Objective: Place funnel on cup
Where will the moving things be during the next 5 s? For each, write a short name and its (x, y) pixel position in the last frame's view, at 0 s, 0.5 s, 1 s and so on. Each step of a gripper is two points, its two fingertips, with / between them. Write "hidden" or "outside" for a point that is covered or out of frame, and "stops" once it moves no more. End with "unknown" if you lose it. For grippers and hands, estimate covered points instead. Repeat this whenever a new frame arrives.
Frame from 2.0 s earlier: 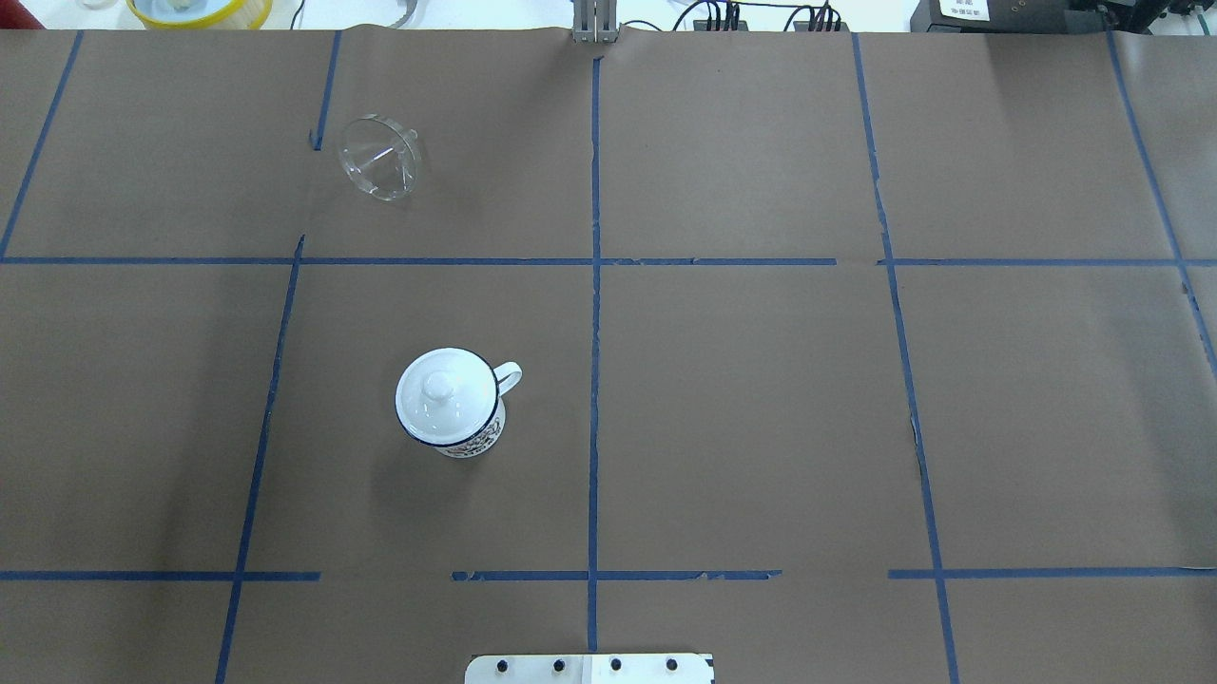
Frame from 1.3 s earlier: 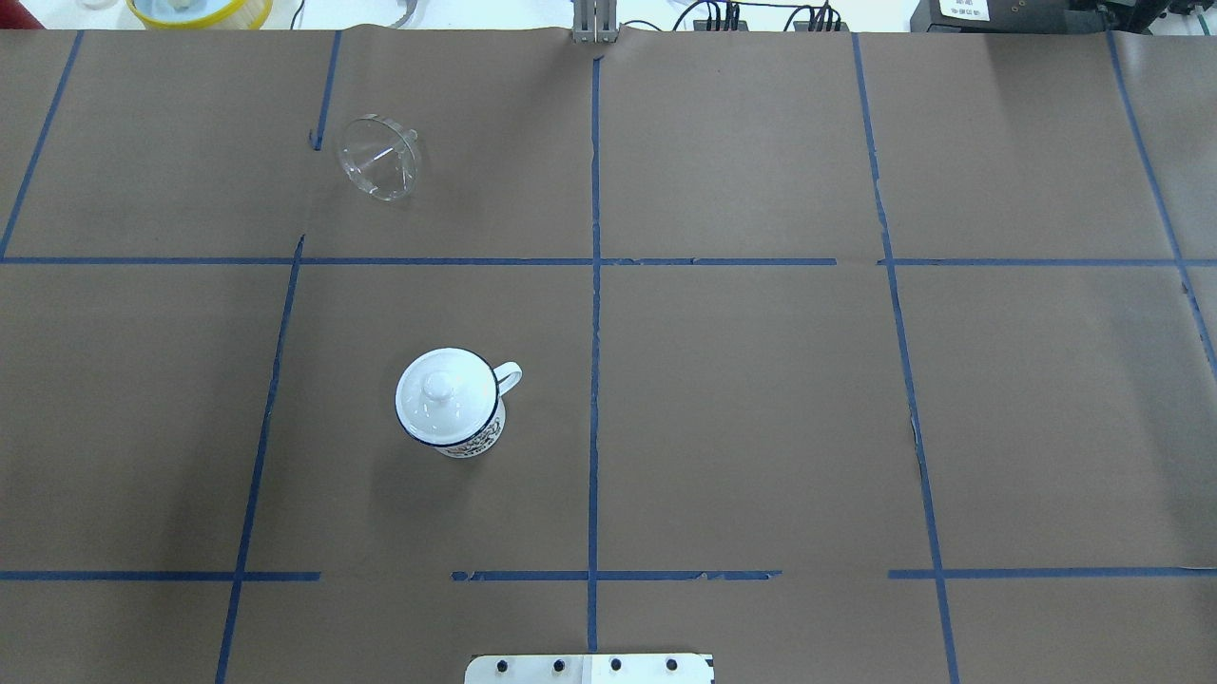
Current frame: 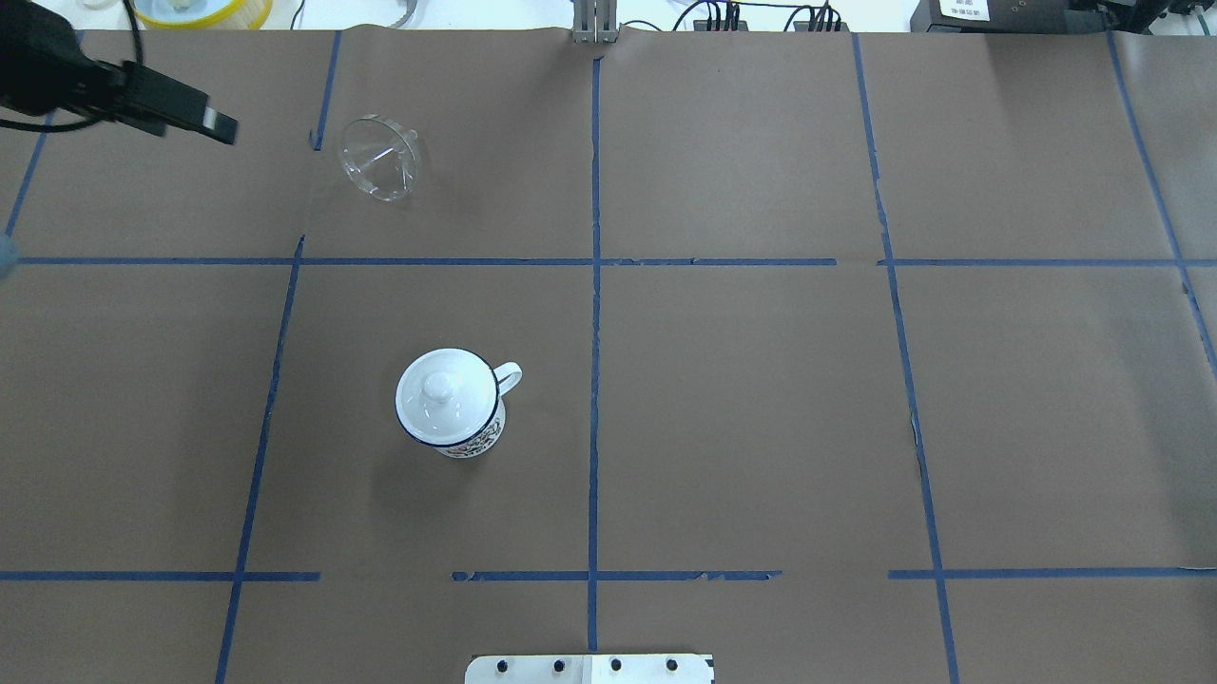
white round lid: (447, 395) (447, 395) (447, 395) (447, 395) (447, 395) (447, 395) (441, 393) (398, 377) (355, 360) (290, 371) (297, 379)
robot's left gripper: (167, 127)/(232, 135) (369, 289)/(443, 280) (419, 369)/(501, 359) (406, 391)/(488, 382) (411, 395)/(481, 387) (412, 396)/(476, 389) (416, 396)/(470, 390) (429, 391)/(459, 388) (380, 345)/(412, 344) (251, 372)/(282, 376) (276, 376)/(302, 381)

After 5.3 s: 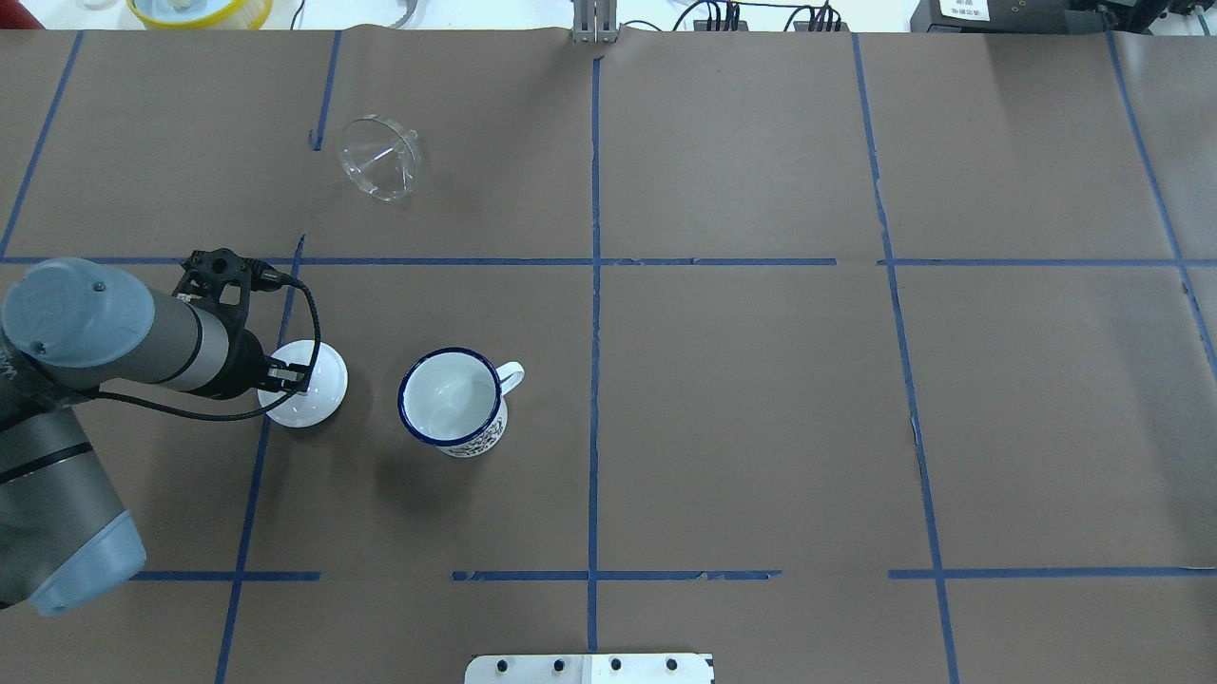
clear funnel: (380, 158) (380, 158) (380, 158) (380, 158) (380, 158) (380, 158) (380, 158) (378, 147) (376, 135) (381, 128) (399, 130)
robot's left gripper: (280, 381)/(305, 386) (283, 383)/(310, 388) (270, 356)/(342, 363) (341, 266)/(408, 230) (389, 229)/(425, 170) (377, 193)/(402, 134) (366, 166)/(388, 108) (375, 147)/(392, 101) (383, 116)/(384, 113) (391, 67)/(392, 64) (433, 54)/(435, 50)

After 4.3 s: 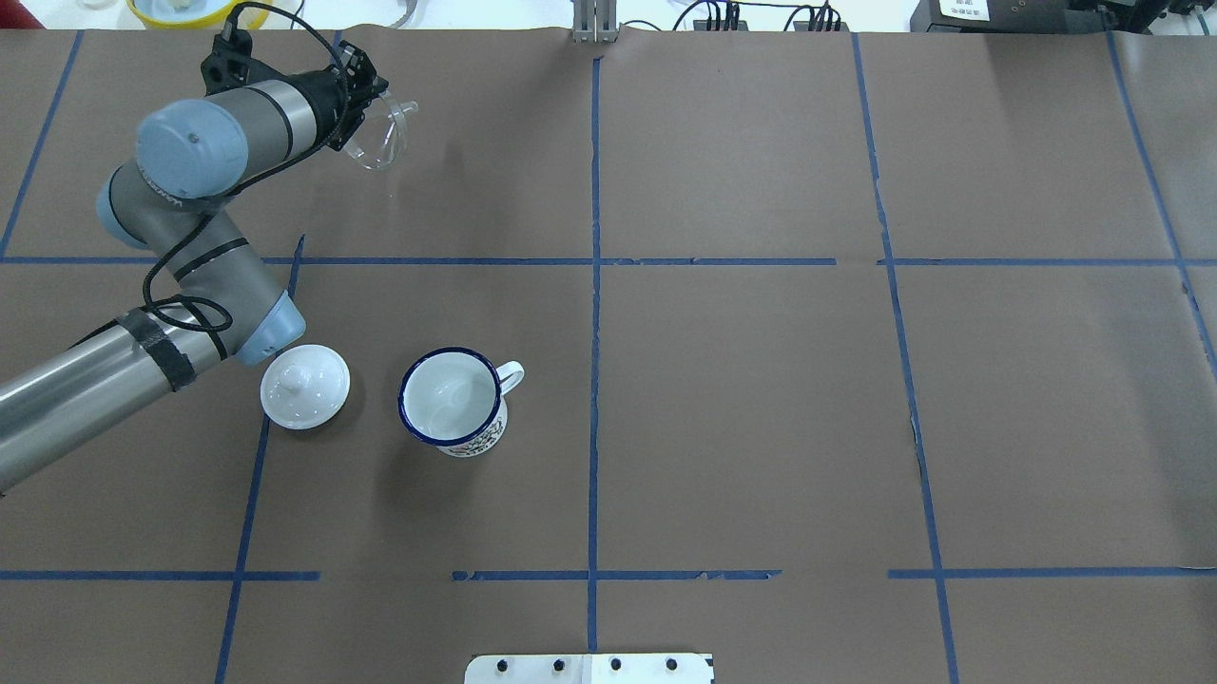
clear funnel: (375, 127) (393, 129) (412, 131) (420, 189) (425, 264) hidden hidden hidden (449, 393) stops
robot's left gripper: (382, 87)/(383, 84) (418, 50)/(419, 46) (445, 68)/(447, 64) (440, 161)/(444, 158) (464, 241)/(468, 239) (504, 309)/(508, 307) (489, 360)/(493, 359) (492, 379)/(496, 378) (490, 374)/(494, 373) (484, 374)/(491, 371) (450, 369)/(512, 355)

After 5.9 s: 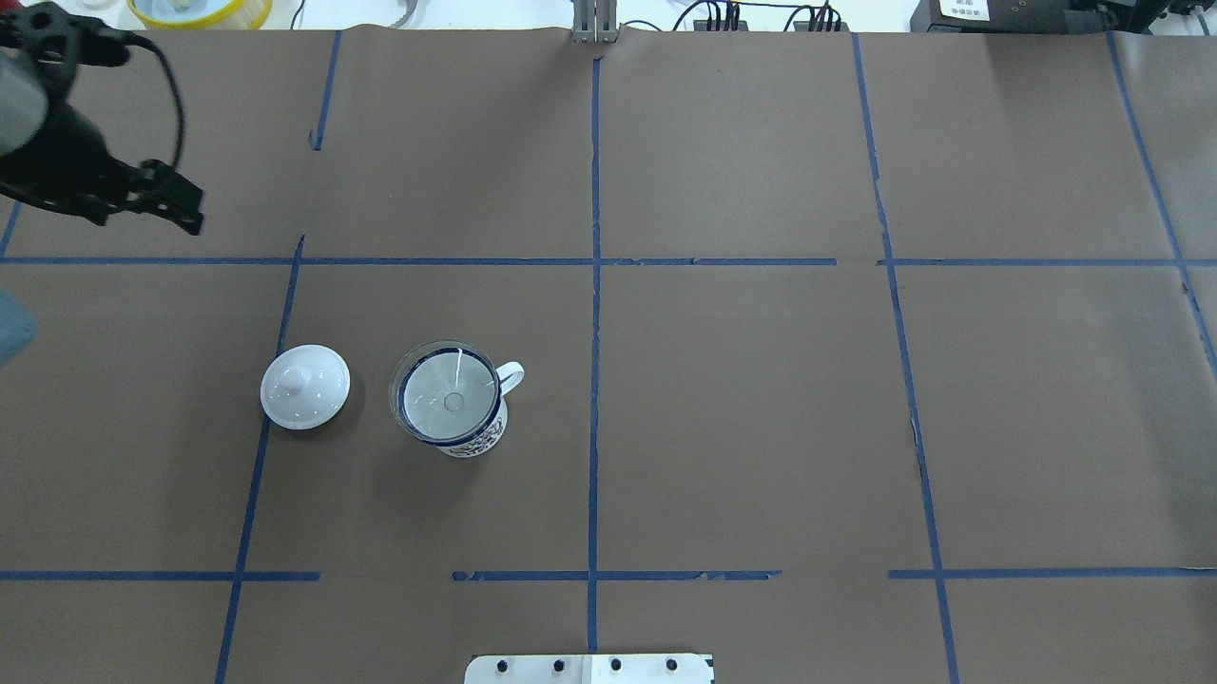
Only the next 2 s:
robot's left gripper: (108, 218)/(195, 229) outside outside outside outside

